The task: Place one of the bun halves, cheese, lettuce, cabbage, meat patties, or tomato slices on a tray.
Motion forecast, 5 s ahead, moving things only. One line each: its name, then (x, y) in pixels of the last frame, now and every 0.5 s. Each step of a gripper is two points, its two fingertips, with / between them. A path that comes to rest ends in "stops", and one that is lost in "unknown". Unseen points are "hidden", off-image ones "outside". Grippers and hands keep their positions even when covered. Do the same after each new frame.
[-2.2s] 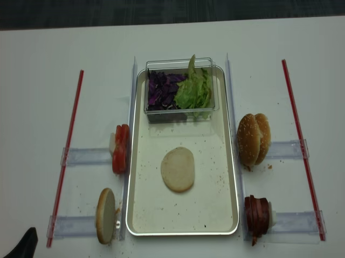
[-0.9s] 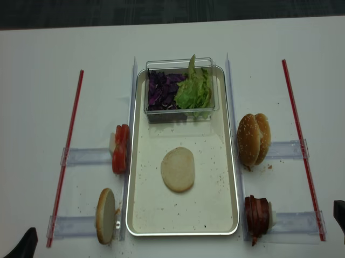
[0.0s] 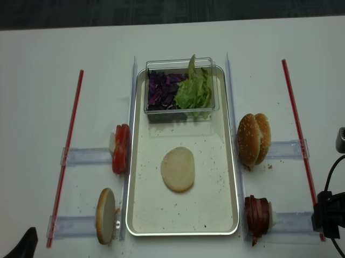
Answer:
right gripper: (315, 230)/(344, 230) (312, 211)/(344, 210) (297, 152)/(332, 152) (282, 93)/(319, 93) (263, 67)/(301, 64) (240, 75)/(277, 68) (219, 83)/(254, 73) (200, 89)/(234, 79) (181, 95)/(213, 85) (179, 100)/(207, 87) (183, 100)/(203, 92)

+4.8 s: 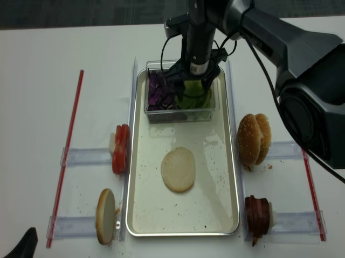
green lettuce leaf: (192, 92) (192, 93) (192, 94) (192, 91) (193, 87) (204, 105) (215, 122) (205, 139) (191, 155) (177, 170) (176, 168)
right gripper: (181, 101)/(206, 90) (187, 98)/(199, 93) (191, 97)/(194, 96) (190, 91)/(193, 90) (189, 76)/(192, 75) (202, 96)/(206, 95) (216, 117)/(220, 115) (205, 133)/(209, 131) (190, 149)/(194, 147) (175, 164)/(179, 162) (174, 161)/(178, 159)

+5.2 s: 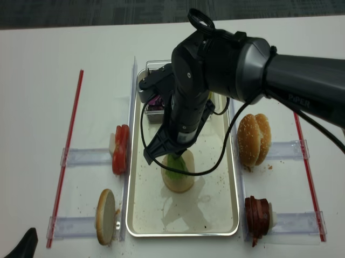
right gripper: (174, 160)/(178, 158) (179, 149)/(191, 144) (185, 139)/(204, 129) (190, 129)/(218, 115) (241, 89)/(271, 83) (284, 60)/(316, 60) (292, 98)/(327, 98) (309, 161)/(342, 161) outside outside outside

